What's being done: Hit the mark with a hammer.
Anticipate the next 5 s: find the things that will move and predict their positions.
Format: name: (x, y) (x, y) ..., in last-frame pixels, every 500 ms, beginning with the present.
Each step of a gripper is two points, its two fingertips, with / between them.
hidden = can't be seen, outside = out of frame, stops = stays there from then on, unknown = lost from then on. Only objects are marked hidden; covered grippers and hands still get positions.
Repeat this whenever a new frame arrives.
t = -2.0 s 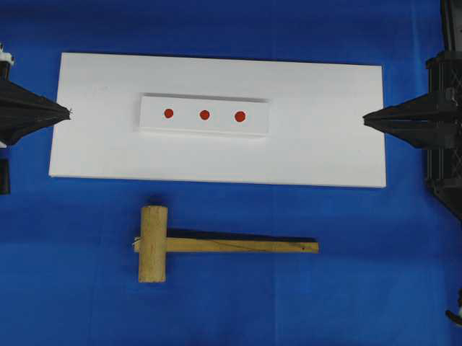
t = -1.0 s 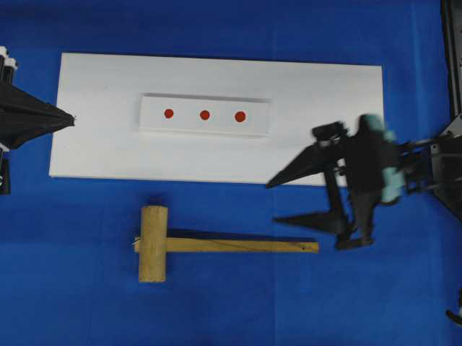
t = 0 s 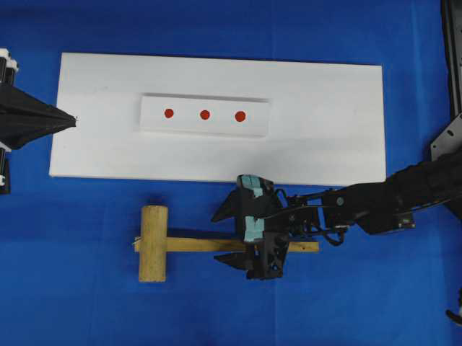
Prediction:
wooden mallet: (226, 244) (226, 242) (228, 240) (232, 215) (236, 154) (237, 120) (233, 112) (232, 106) stops
left gripper: (76, 119)/(76, 125) (76, 119)/(76, 126) (76, 120)/(76, 126) (76, 119)/(76, 126) (75, 119)/(75, 126) (76, 120)/(76, 126) (75, 120)/(75, 126) (75, 120)/(75, 126) (77, 114)/(77, 126) (87, 90)/(86, 126) (131, 83)/(132, 128)
right gripper: (212, 220)/(214, 257) (209, 228)/(208, 251) (207, 230)/(207, 247) (207, 206)/(208, 222) (211, 148)/(210, 164) (212, 113)/(211, 130) (206, 99)/(210, 117) (204, 94)/(211, 111) stops

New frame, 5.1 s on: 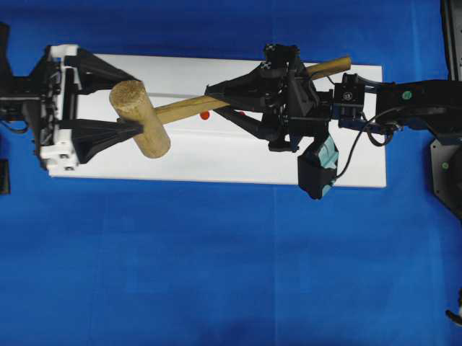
wooden mallet: (232, 104) (232, 102) (232, 104) (230, 109) (226, 107) (227, 110) (227, 113) (227, 113) (229, 117) (236, 118) (250, 115)
left gripper: (142, 84)/(143, 128) (152, 92)/(153, 124) (152, 94)/(154, 125) (152, 94)/(154, 127) (153, 94)/(154, 131) (158, 96)/(158, 135) (159, 99)/(158, 138) (159, 99)/(157, 141) (150, 98)/(148, 146) (123, 96)/(120, 147) (78, 95)/(75, 147)
right gripper: (204, 93)/(212, 110) (204, 91)/(212, 109) (204, 92)/(212, 110) (211, 80)/(219, 114) (219, 88)/(226, 128) (218, 88)/(223, 130) (217, 95)/(220, 125) (218, 103)/(220, 116) (221, 107)/(223, 118) (231, 110)/(232, 121) (246, 108)/(245, 121)

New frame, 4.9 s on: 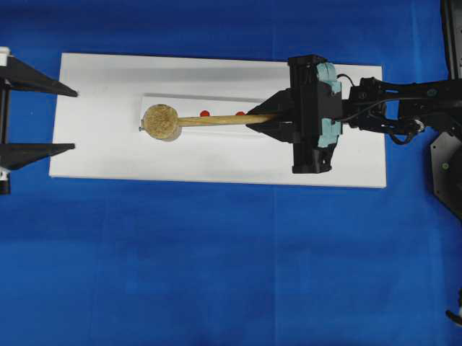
wooden mallet: (250, 120) (251, 97) (253, 96) (254, 95) (278, 90) (276, 101) (289, 110) (313, 116) (312, 118) (310, 104) (285, 113)
right gripper: (246, 113)/(245, 125) (247, 91)/(245, 103) (248, 91)/(246, 104) (249, 92)/(247, 104) (272, 90)/(268, 102) (273, 101)/(268, 113) (287, 109)/(283, 121) (310, 114)/(306, 127) (312, 116)/(307, 129) (306, 102)/(301, 115) (281, 110)/(278, 122)

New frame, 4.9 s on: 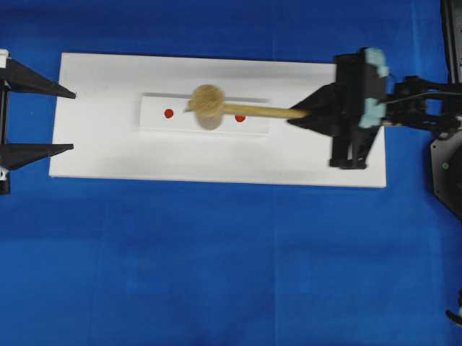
wooden mallet: (295, 111) (253, 119) (237, 122) (237, 122) (237, 120) (237, 120) (228, 124) (216, 132) (221, 128) (226, 123) (226, 125)
left gripper: (76, 96)/(74, 146) (76, 94)/(74, 145) (108, 93)/(108, 141) (160, 92)/(162, 136) (163, 97)/(165, 134) (165, 99)/(167, 132) (164, 99)/(166, 132) (161, 98)/(167, 129) (158, 97)/(170, 117) (160, 98)/(170, 104) (159, 102)/(166, 106)
right gripper: (289, 109)/(287, 121) (250, 114)/(247, 127) (235, 116)/(232, 129) (235, 116)/(232, 129) (235, 115)/(233, 129) (235, 115)/(233, 128) (233, 111)/(232, 135) (227, 104)/(228, 145) (222, 104)/(224, 147) (221, 108)/(223, 145) (221, 114)/(222, 140)

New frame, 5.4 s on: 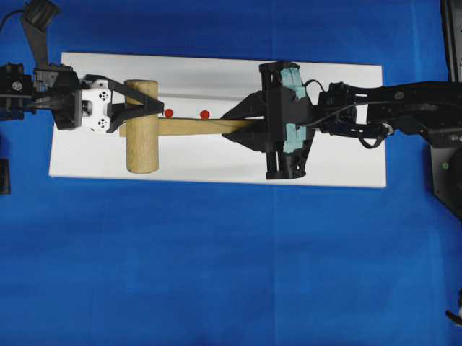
wooden mallet: (226, 126) (226, 128) (228, 132) (251, 133) (263, 137) (254, 169) (241, 218) (237, 239) (233, 241) (229, 243) (226, 244)
left gripper: (159, 105)/(164, 107) (159, 106)/(164, 107) (155, 107)/(160, 109) (109, 107)/(115, 113) (80, 103)/(87, 121) (80, 94)/(84, 129) (80, 90)/(83, 132) stops
right gripper: (221, 118)/(222, 135) (221, 119)/(222, 136) (224, 121)/(224, 138) (245, 122)/(245, 139) (254, 127)/(254, 144) (244, 160)/(244, 177) (231, 208)/(231, 225) (226, 229)/(226, 245) (225, 232)/(225, 247) (222, 234)/(221, 254) (220, 235)/(219, 263)

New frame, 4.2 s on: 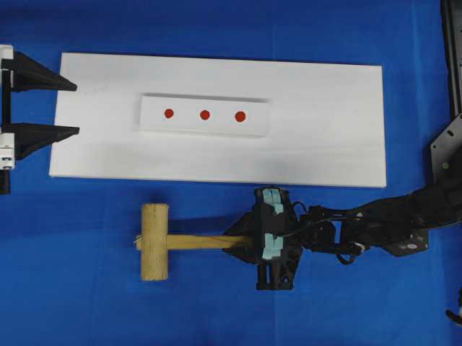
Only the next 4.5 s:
left gripper: (77, 88)/(79, 130) (77, 88)/(79, 130) (77, 88)/(79, 130) (75, 89)/(77, 131) (70, 89)/(72, 133) (65, 90)/(66, 134) (57, 100)/(56, 145) (51, 108)/(48, 153) (49, 110)/(46, 155) (48, 111)/(45, 156)
right gripper: (223, 234)/(222, 249) (221, 234)/(220, 258) (219, 235)/(218, 267) (232, 217)/(232, 256) (267, 171)/(269, 214) (301, 125)/(305, 173) (344, 113)/(348, 160) (365, 115)/(367, 160) (368, 113)/(369, 157) (369, 112)/(369, 156)

